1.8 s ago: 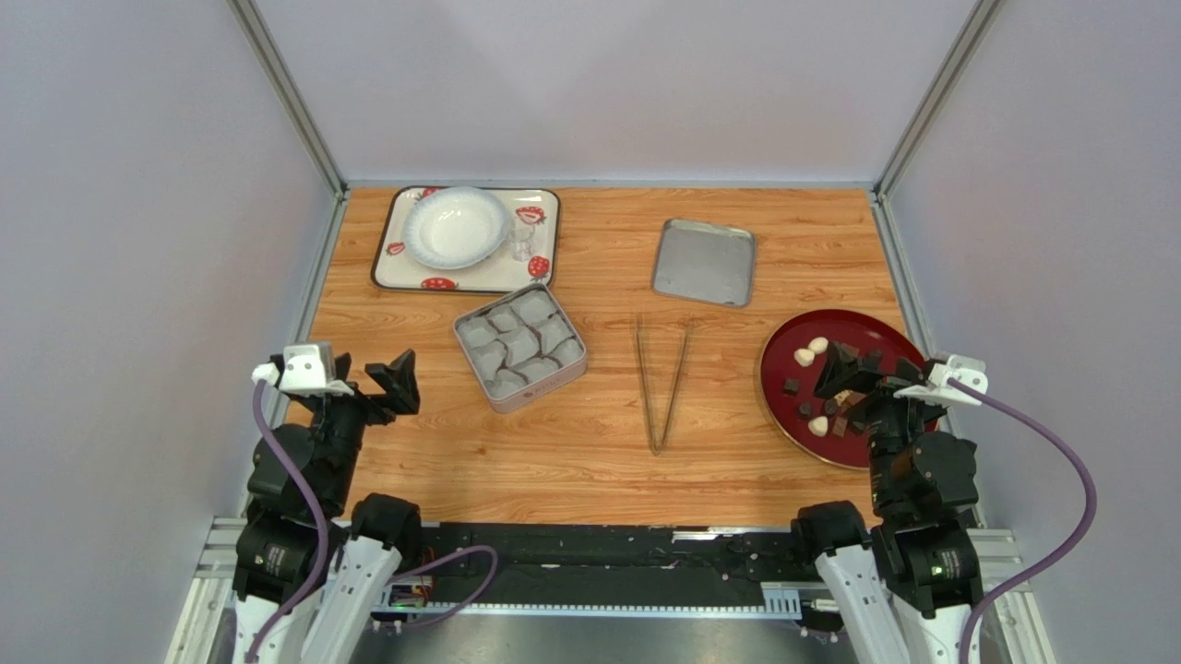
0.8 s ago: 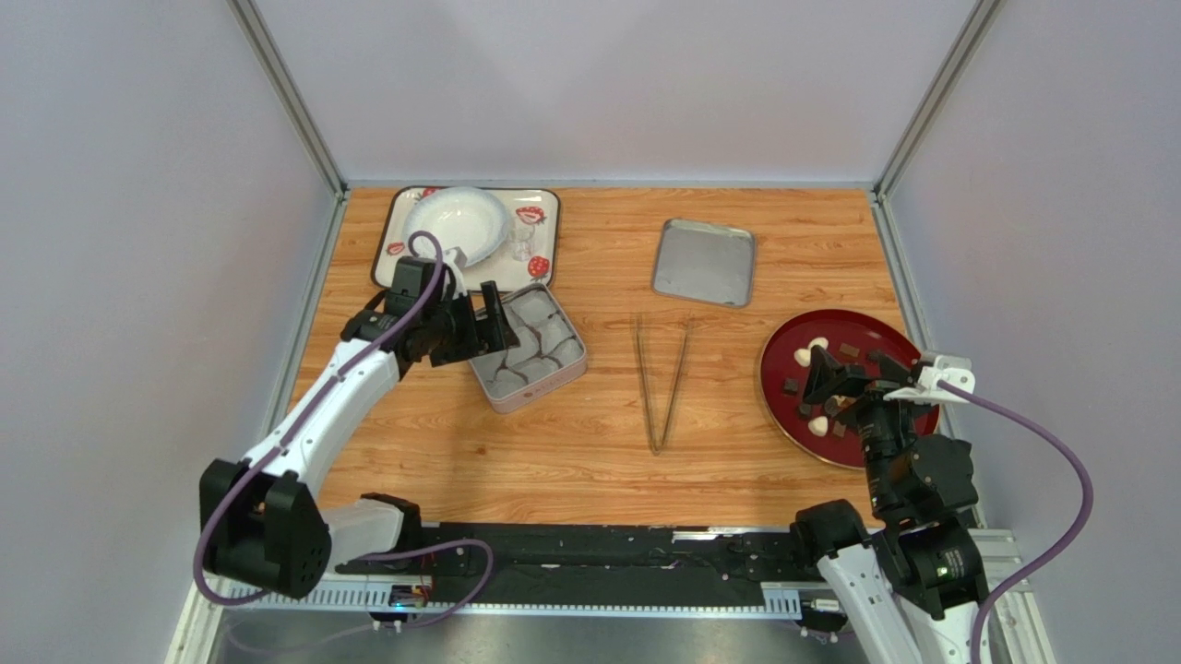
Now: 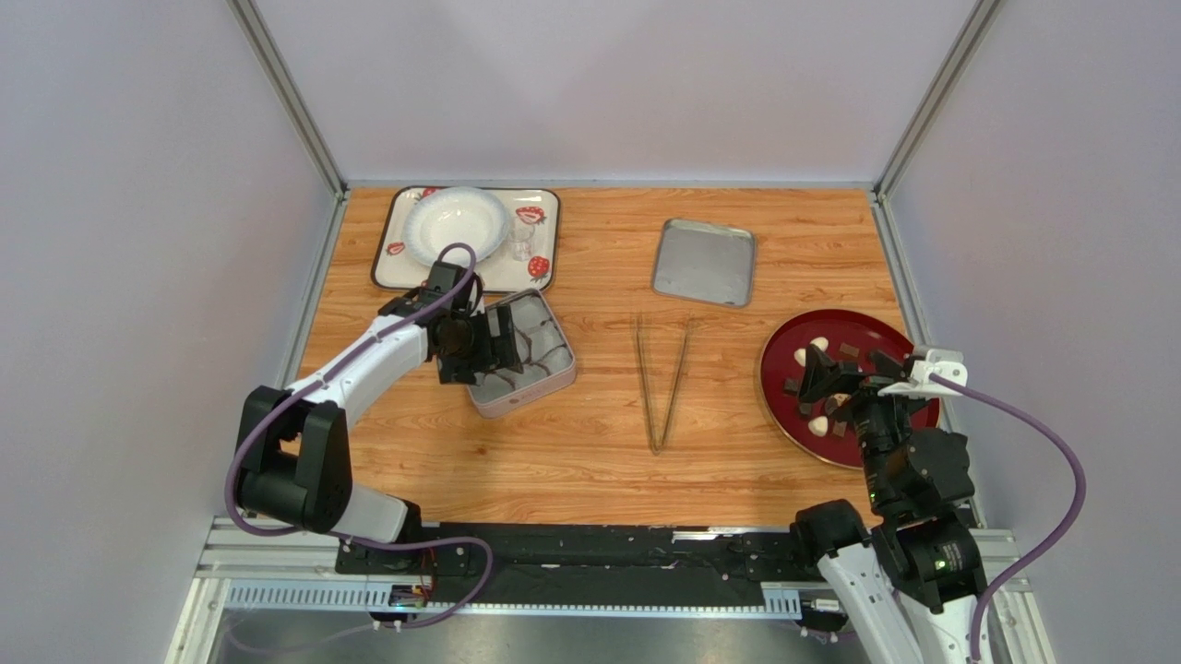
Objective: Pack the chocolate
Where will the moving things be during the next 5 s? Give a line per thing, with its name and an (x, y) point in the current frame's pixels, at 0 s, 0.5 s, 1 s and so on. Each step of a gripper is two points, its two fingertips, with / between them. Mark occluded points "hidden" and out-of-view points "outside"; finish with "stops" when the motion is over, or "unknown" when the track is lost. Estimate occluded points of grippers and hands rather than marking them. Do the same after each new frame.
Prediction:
round dark red plate: (849, 387) (849, 387) (849, 387) (849, 387) (820, 380) (770, 366) (733, 356) stops
metal tongs: (661, 380) (661, 380) (661, 380) (661, 380) (652, 380) (636, 381) (620, 384) (620, 384) (620, 384) (620, 384) (629, 362)
dark chocolate piece: (790, 386) (790, 386) (790, 386) (790, 386) (761, 379) (714, 365) (677, 352) hidden hidden hidden hidden
white chocolate piece: (803, 356) hidden hidden (803, 356) (775, 350) (729, 338) (694, 325) hidden (694, 325) (694, 325) hidden
dark chocolate piece: (805, 409) (805, 409) (805, 409) (805, 409) (776, 402) (727, 387) (688, 373) (688, 373) hidden hidden hidden
robot's left gripper: (477, 380)/(520, 369) (442, 376)/(490, 368) (412, 345)/(464, 337) (399, 355)/(454, 352) (400, 352)/(455, 351) (402, 353)/(456, 352) (404, 354)/(458, 353) (406, 354)/(460, 354) (408, 355)/(462, 354) (415, 355)/(468, 356) (449, 354)/(495, 353)
robot's right gripper: (811, 345)/(873, 352) (806, 345)/(867, 351) (756, 331)/(812, 337) (738, 343)/(787, 357) (707, 349)/(749, 359) (639, 340)/(678, 340) (621, 323)/(656, 317) (643, 391)/(655, 387) (631, 391)/(643, 387) (636, 394)/(636, 394) (649, 373)/(649, 373)

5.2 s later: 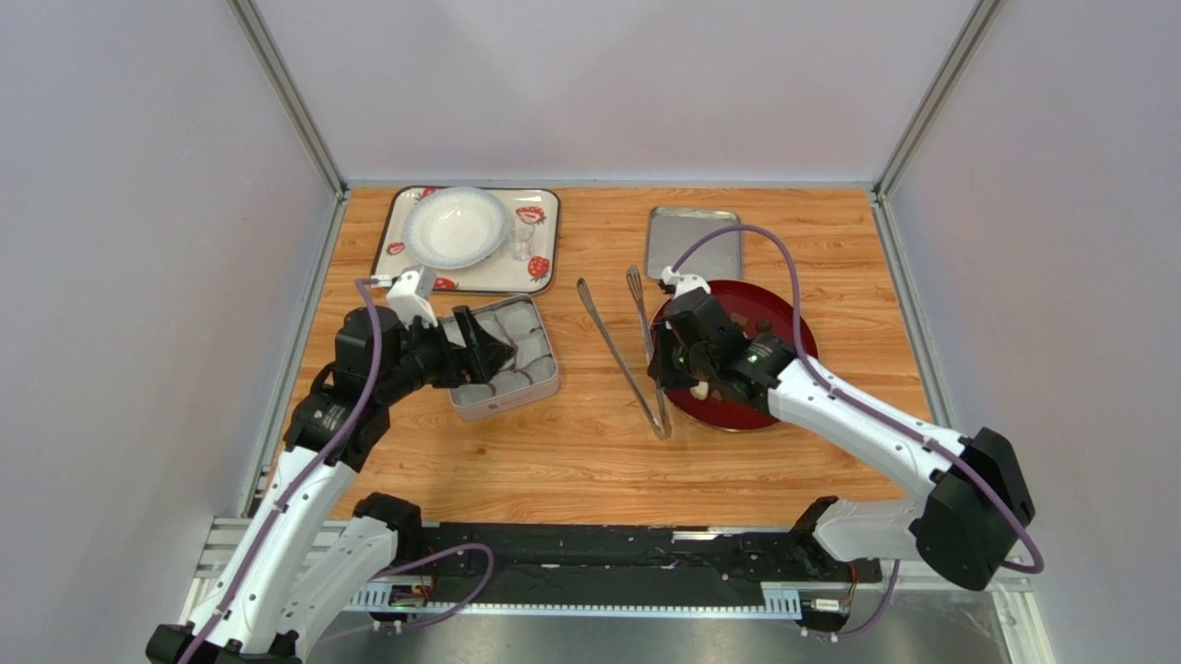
metal tongs: (635, 350) (638, 374) (641, 375) (641, 374) (627, 374) (621, 371) (625, 361) (624, 360) (622, 360) (616, 364) (618, 371)
robot's left gripper: (472, 352)/(513, 350) (550, 348)/(586, 347) (593, 351)/(625, 348) (621, 351)/(631, 349) (610, 355)/(619, 352) (594, 354)/(602, 349) (601, 343)/(606, 336) (599, 343)/(604, 335) (597, 342)/(602, 334) (591, 347)/(604, 335) (589, 357)/(607, 344)
robot's right gripper: (651, 371)/(651, 371) (653, 397)/(653, 397) (657, 399)/(657, 399) (652, 396)/(652, 396) (645, 399)/(659, 398) (638, 396)/(674, 383) (614, 397)/(652, 373) (614, 390)/(645, 371) (613, 382)/(633, 371) (618, 384)/(628, 378) (618, 390)/(628, 385)

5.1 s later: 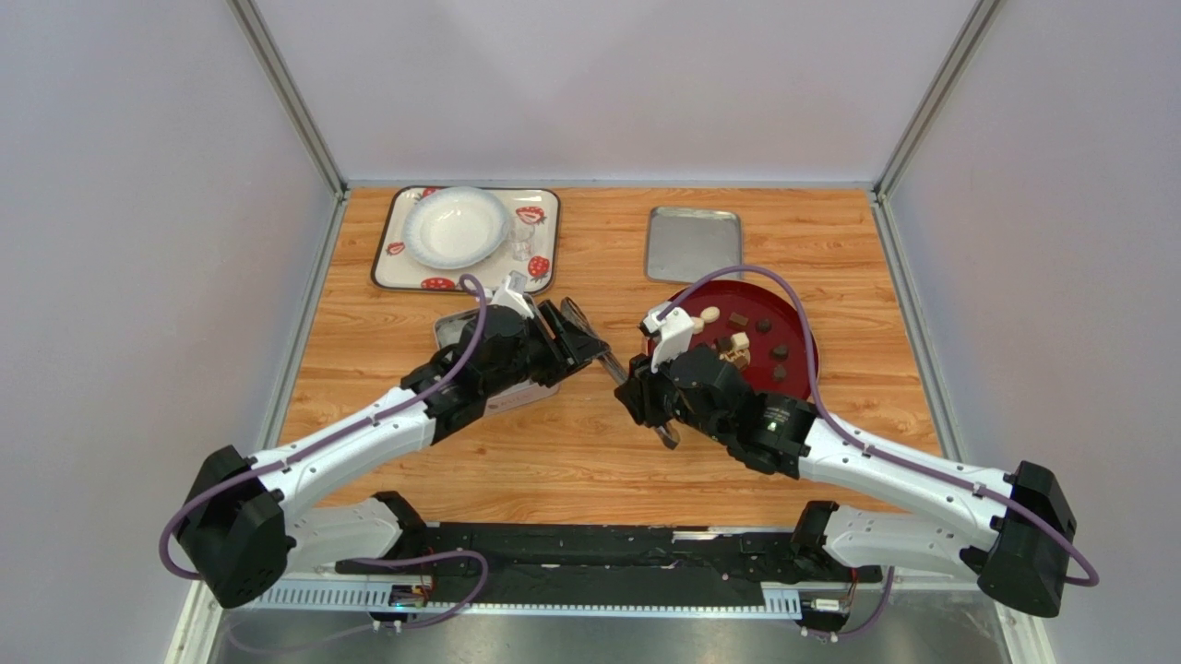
metal tongs: (618, 373) (619, 375) (620, 378) (620, 379) (619, 388) (621, 388) (636, 385) (705, 392) (712, 372) (706, 369) (699, 368)
robot's left gripper: (591, 358)/(608, 345) (605, 351)/(611, 346) (603, 359)/(613, 349) (611, 356)/(617, 349) (611, 369)/(616, 361) (608, 365)/(613, 357) (553, 344)/(571, 331) (426, 269)/(477, 270) (407, 283)/(460, 287) stops
robot's right gripper: (618, 391)/(627, 386) (615, 398)/(625, 393) (618, 399)/(626, 395) (616, 400)/(624, 396) (610, 403)/(626, 396) (611, 405)/(618, 402) (632, 401)/(636, 399) (704, 408)/(711, 406) (708, 399)/(725, 396) (697, 395)/(722, 390) (687, 389)/(711, 385)

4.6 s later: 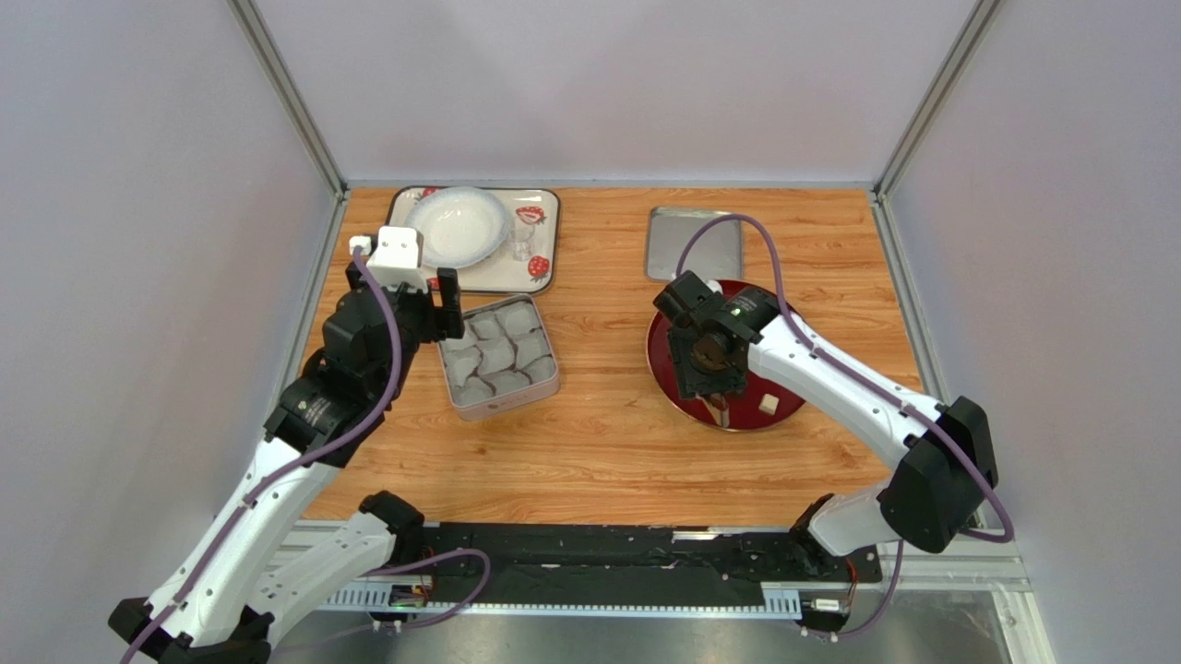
metal tongs: (703, 369) (698, 368) (697, 370) (681, 360) (607, 338) (521, 341) (495, 350) (499, 357) (499, 356) (500, 347) (567, 344)
robot's left gripper: (403, 283)/(456, 286) (402, 283)/(455, 286) (396, 285)/(449, 287) (392, 285)/(446, 286) (363, 287)/(419, 282) (347, 287)/(403, 278) stops
robot's right gripper: (693, 394)/(718, 390) (685, 388)/(707, 384) (691, 397)/(705, 394) (691, 381)/(700, 379) (616, 346)/(624, 342) (516, 354)/(523, 348) (504, 363)/(510, 357) (506, 370)/(512, 364) (503, 369)/(514, 359) (501, 368)/(512, 357) (546, 343)/(556, 336)

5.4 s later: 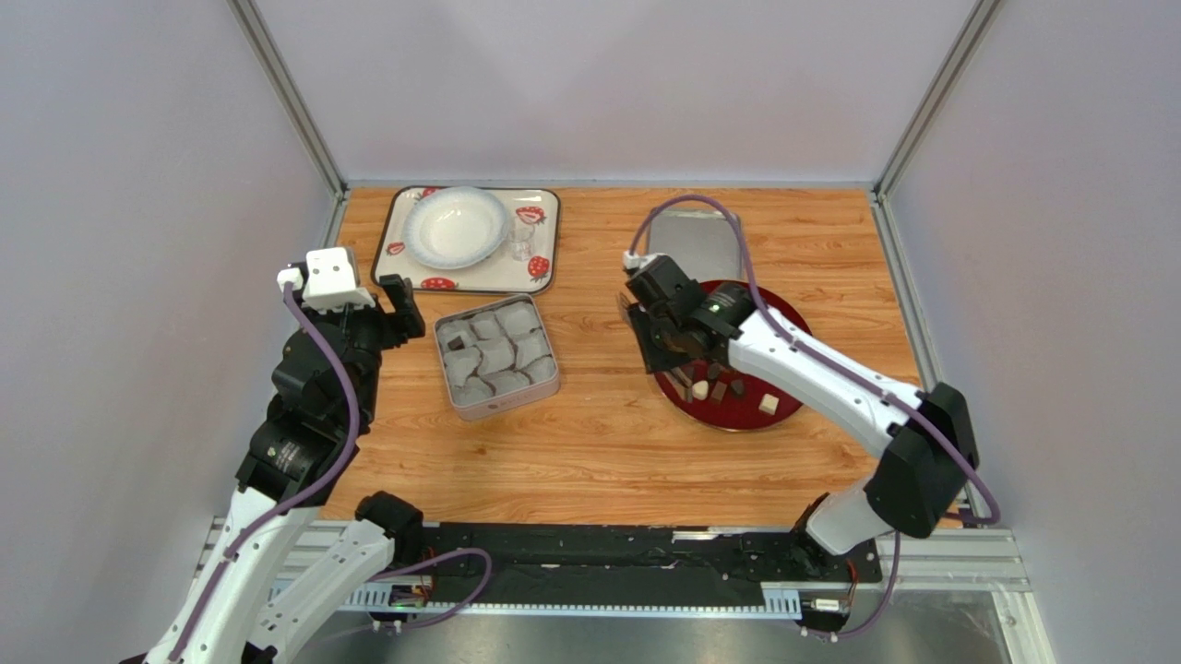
metal tongs: (657, 347) (695, 357) (716, 363) (712, 361) (702, 357) (653, 349) (564, 355) (525, 376) (509, 387) (507, 386) (509, 377)
white chocolate piece: hidden hidden (694, 325) hidden hidden hidden hidden (478, 341) (462, 358) (459, 366) (458, 369)
robot's right gripper: (649, 362)/(660, 358) (716, 379)/(731, 378) (707, 380)/(726, 379) (703, 377)/(722, 376) (704, 373)/(713, 372) (656, 357)/(666, 354) (570, 369)/(578, 363) (513, 395)/(520, 388) (515, 406)/(522, 398) (510, 405)/(521, 393) (504, 398)/(517, 385)

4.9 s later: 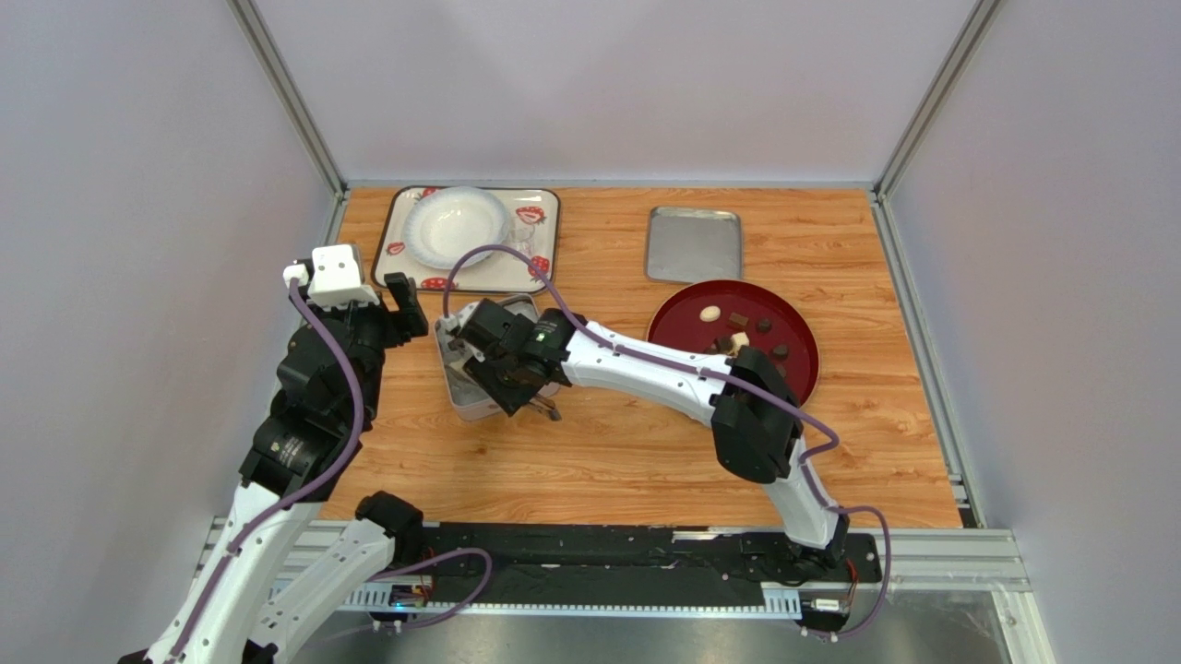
metal tongs: (506, 382) (520, 360) (645, 364) (714, 399) (718, 397) (716, 397) (708, 391) (673, 372) (574, 374) (513, 401) (515, 408)
dark chocolate piece: hidden hidden hidden (688, 373) (688, 373) hidden hidden hidden (534, 344) (471, 377) (472, 386)
robot's right gripper: (507, 403)/(520, 390) (525, 374)/(535, 365) (655, 377)/(667, 372) (708, 422)/(724, 418) (707, 419)/(726, 415) (702, 421)/(721, 416) (706, 420)/(716, 417) (675, 381)/(685, 378) (569, 389)/(578, 383) (518, 417)/(526, 410) (515, 426)/(526, 415)

